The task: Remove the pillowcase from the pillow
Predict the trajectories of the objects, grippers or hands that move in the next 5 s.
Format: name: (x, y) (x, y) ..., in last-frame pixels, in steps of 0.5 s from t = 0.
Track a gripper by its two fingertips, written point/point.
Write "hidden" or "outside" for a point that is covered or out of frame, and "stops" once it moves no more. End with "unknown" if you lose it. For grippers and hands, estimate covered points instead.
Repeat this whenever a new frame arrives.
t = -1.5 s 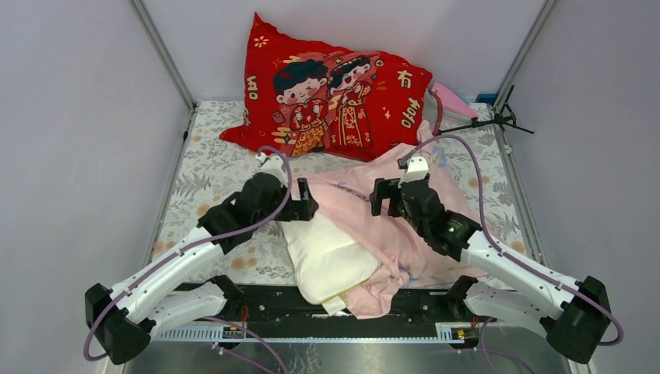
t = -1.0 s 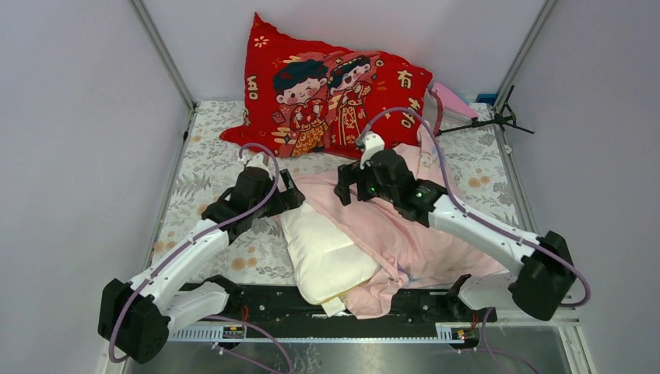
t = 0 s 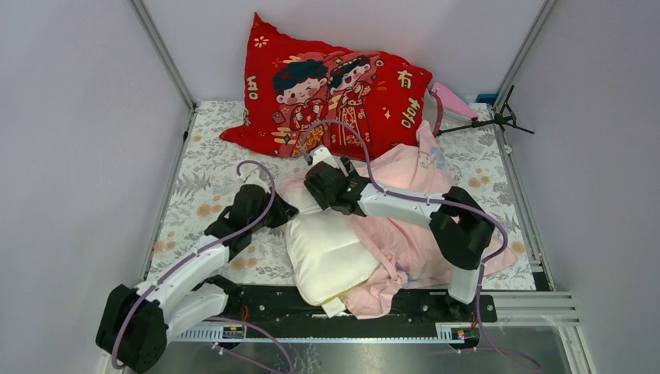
white pillow with yellow trim: (356, 233) (341, 225) (326, 216) (331, 223) (336, 227) (335, 227) (329, 224) (326, 225) (326, 216) (324, 222) (323, 224)
pink pillowcase: (408, 222) (401, 228) (394, 233) (390, 230) (397, 231) (397, 232) (397, 233) (399, 228) stops
robot's left gripper: (296, 210)/(296, 210) (272, 188)/(272, 188) (261, 185)/(261, 185) (282, 194)/(283, 193) (284, 199)/(284, 199) (282, 200)/(282, 199) (272, 193)/(272, 193) (250, 196)/(251, 196) (255, 187)/(256, 186) (291, 191)/(319, 193) (319, 231)/(343, 251)
robot's right gripper: (328, 194)/(352, 178) (379, 167)/(409, 167) (396, 163)/(425, 170) (386, 176)/(413, 180) (385, 198)/(413, 203) (360, 212)/(388, 205) (367, 221)/(392, 214) (419, 203)/(420, 203) (427, 194)/(427, 194) (396, 193)/(396, 193) (396, 191)/(396, 191)

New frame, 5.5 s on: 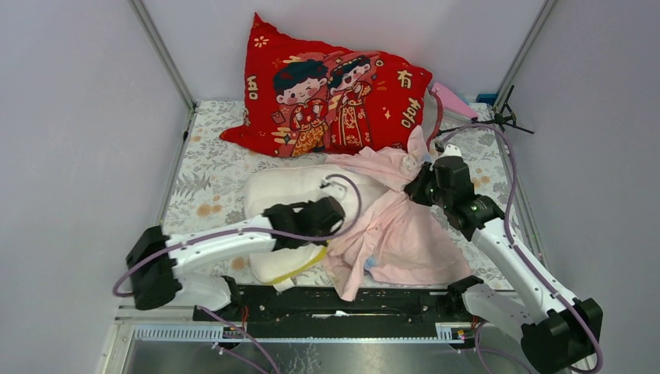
white pillow with yellow trim: (320, 218) (312, 212) (308, 210) (290, 213) (262, 222) (283, 227) (289, 228) (290, 226) (300, 226) (304, 229) (300, 225)
pink pillowcase: (399, 222) (385, 226) (378, 227) (358, 220) (321, 204) (330, 199) (332, 197) (335, 200) (348, 200) (356, 199) (359, 197)
robot's left gripper: (322, 230)/(322, 230) (305, 211)/(305, 211) (308, 211)/(309, 211) (283, 200)/(284, 199) (243, 199)/(244, 199) (290, 208)/(290, 208) (293, 207)/(294, 207) (285, 204)/(286, 204) (297, 199)/(298, 199) (298, 217)/(298, 217) (294, 220)/(294, 220)
robot's right gripper: (407, 187)/(407, 187) (365, 196)/(391, 191) (335, 231)/(359, 216) (352, 221)/(379, 210) (396, 193)/(427, 196) (353, 198)/(380, 188) (347, 200)/(376, 192) (380, 184)/(409, 189) (418, 181)/(448, 192) (404, 192)/(432, 199) (375, 184)/(402, 189)

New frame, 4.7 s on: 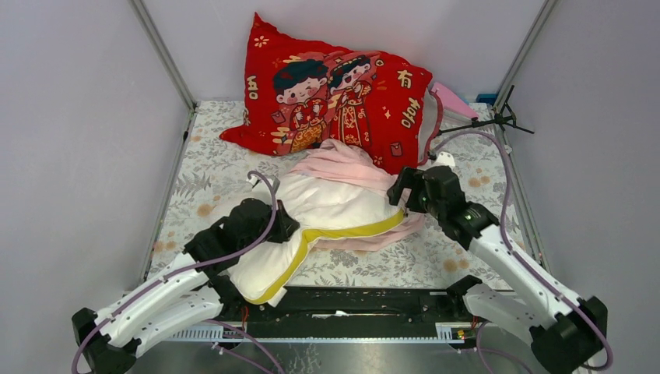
white pillow with yellow trim: (304, 227) (297, 223) (295, 220) (294, 219) (293, 220) (293, 220) (300, 213) (294, 211) (286, 212) stops
pink pillowcase: (358, 197) (359, 197) (361, 196) (360, 195) (360, 195) (362, 195) (376, 200) (388, 208) (396, 215) stops
robot's left gripper: (297, 223)/(297, 223) (292, 220)/(292, 220) (295, 216)/(296, 216) (295, 216)/(295, 216) (291, 218)/(291, 218) (295, 221)/(296, 221) (299, 216)/(299, 216) (267, 199)/(267, 199) (238, 212)/(239, 210) (270, 190)/(299, 184) (328, 209)/(357, 219)
robot's right gripper: (389, 191)/(416, 196) (370, 183)/(396, 187) (374, 184)/(401, 187) (380, 182)/(408, 186) (371, 193)/(398, 196) (386, 200)/(389, 200) (408, 196)/(408, 196) (433, 199)/(433, 199) (448, 194)/(457, 199) (401, 198)/(430, 203) (390, 210)/(418, 214)

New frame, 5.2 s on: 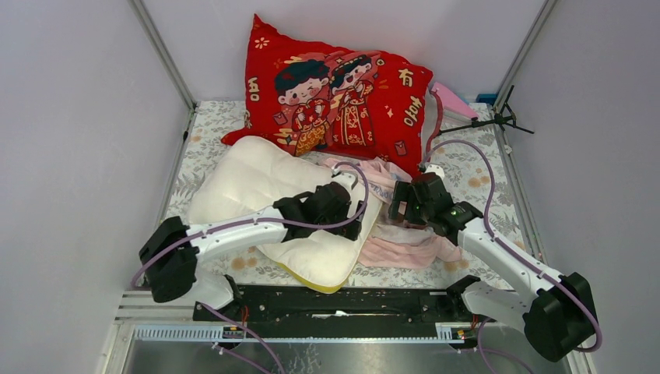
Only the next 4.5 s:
white pillow with yellow trim: (289, 212) (280, 209) (265, 203) (237, 196) (227, 195) (234, 194) stops
pink pillowcase: (397, 215) (393, 215) (387, 216) (384, 218) (391, 219) stops
robot's left gripper: (332, 217)/(360, 228) (339, 223)/(343, 224) (317, 217)/(318, 217) (257, 191)/(258, 190) (263, 195)/(264, 194) (268, 177)/(295, 166) (233, 176)/(263, 168) (228, 179)/(256, 173) stops
robot's right gripper: (390, 210)/(418, 214) (390, 212)/(418, 216) (395, 212)/(423, 218) (441, 192)/(463, 212) (482, 132)/(501, 157) (459, 163)/(480, 182) (457, 182)/(480, 197) (443, 181)/(470, 190) (433, 179)/(461, 184) (432, 179)/(460, 184)

